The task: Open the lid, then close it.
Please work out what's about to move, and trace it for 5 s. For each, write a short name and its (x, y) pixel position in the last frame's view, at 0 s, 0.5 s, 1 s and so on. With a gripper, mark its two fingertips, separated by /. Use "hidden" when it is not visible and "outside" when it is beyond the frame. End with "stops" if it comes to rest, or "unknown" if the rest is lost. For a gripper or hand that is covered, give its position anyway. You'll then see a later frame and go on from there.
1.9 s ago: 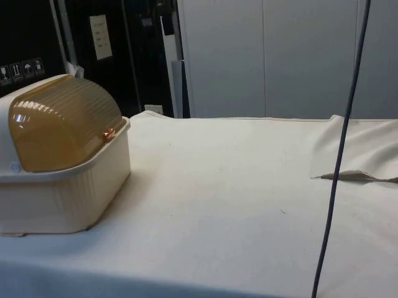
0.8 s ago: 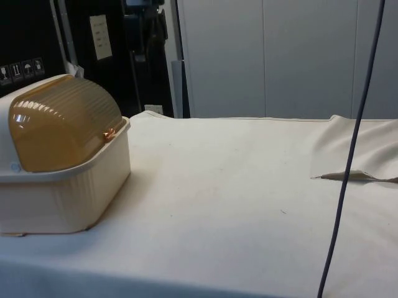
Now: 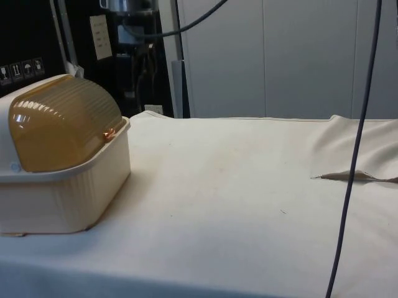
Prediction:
translucent amber lid: (64, 124) (64, 124) (64, 124) (64, 124) (64, 124) (64, 124) (64, 124) (64, 124) (62, 123) (57, 120) (52, 117)
black robot gripper: (131, 110)/(149, 92) (126, 117)/(144, 103) (123, 128)/(140, 113) (120, 139)/(136, 123) (124, 144)/(132, 137) (122, 139)/(127, 133) (118, 138)/(123, 132) (116, 140)/(120, 134) (112, 139)/(117, 132) (106, 130)/(111, 124) (101, 120)/(106, 115)

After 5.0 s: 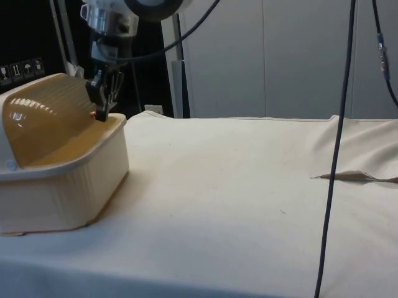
translucent amber lid: (52, 117) (49, 114) (45, 112) (39, 112) (35, 112) stops
black robot gripper: (101, 120)/(106, 115) (89, 107)/(94, 102) (78, 96)/(83, 91) (66, 92)/(71, 88) (55, 85)/(60, 81) (48, 72)/(53, 68) (44, 56)/(49, 52) (40, 39)/(45, 36) (37, 35)/(42, 31) (35, 37)/(40, 34) (25, 36)/(31, 32)

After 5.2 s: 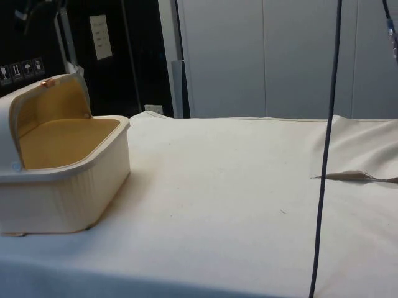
translucent amber lid: (34, 112) (34, 112) (34, 112) (34, 112) (34, 112) (34, 112) (34, 112) (34, 112) (35, 112) (38, 112) (43, 112)
black robot gripper: (21, 35)/(27, 31) (22, 49)/(28, 45) (23, 63)/(29, 59) (27, 70)/(33, 67) (28, 77)/(33, 73) (29, 78)/(35, 75) (32, 80)/(38, 76) (35, 81)/(41, 77) (41, 82)/(46, 79) (48, 84)/(53, 80) (59, 87)/(65, 83)

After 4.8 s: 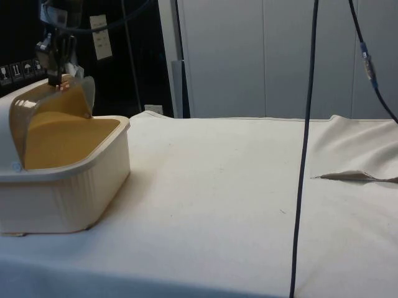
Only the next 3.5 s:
translucent amber lid: (41, 112) (46, 113) (50, 115) (52, 117) (57, 120) (62, 123) stops
black robot gripper: (54, 85)/(60, 81) (67, 89)/(72, 85) (80, 95)/(85, 91) (91, 108)/(96, 103) (106, 112)/(112, 107) (121, 116)/(128, 111) (129, 118)/(139, 110) (132, 118)/(148, 106)

